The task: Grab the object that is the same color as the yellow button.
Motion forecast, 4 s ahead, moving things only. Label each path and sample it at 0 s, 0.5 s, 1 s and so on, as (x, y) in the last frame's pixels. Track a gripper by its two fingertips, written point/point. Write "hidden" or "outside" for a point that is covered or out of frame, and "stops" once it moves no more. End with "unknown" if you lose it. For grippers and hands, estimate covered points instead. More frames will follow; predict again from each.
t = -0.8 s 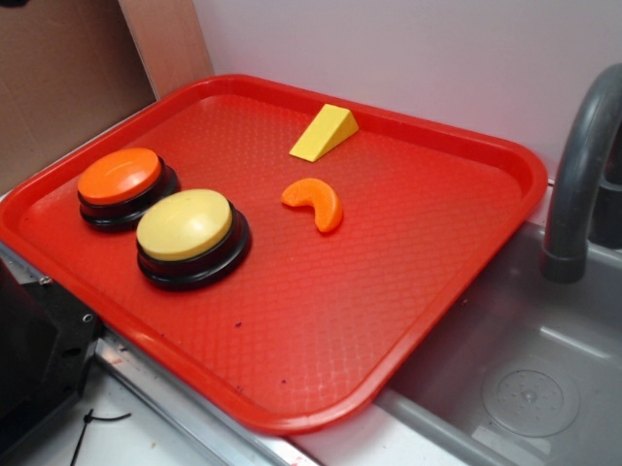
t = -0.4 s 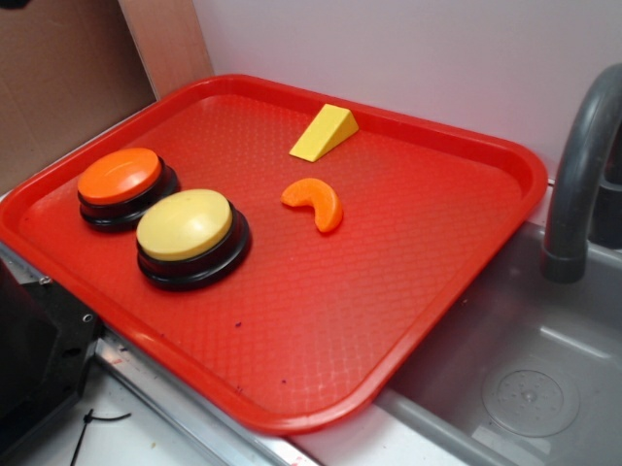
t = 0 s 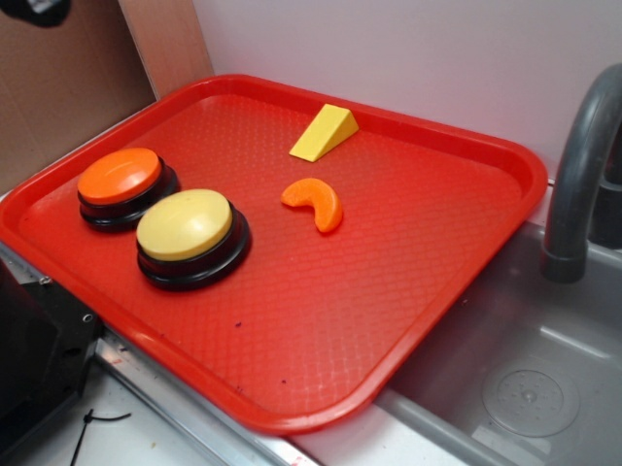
yellow wedge block: (325, 132) (325, 132) (325, 132) (324, 132) (322, 133) (320, 134) (292, 107) (240, 63) (165, 12)
robot's right gripper: (6, 0)/(58, 18) (126, 36)/(194, 50) (219, 68)/(284, 78) (285, 106)/(344, 114) (312, 122)/(367, 128) (311, 130)/(353, 136) (308, 133)/(349, 142) (247, 66)/(292, 76) (132, 10)/(182, 14)

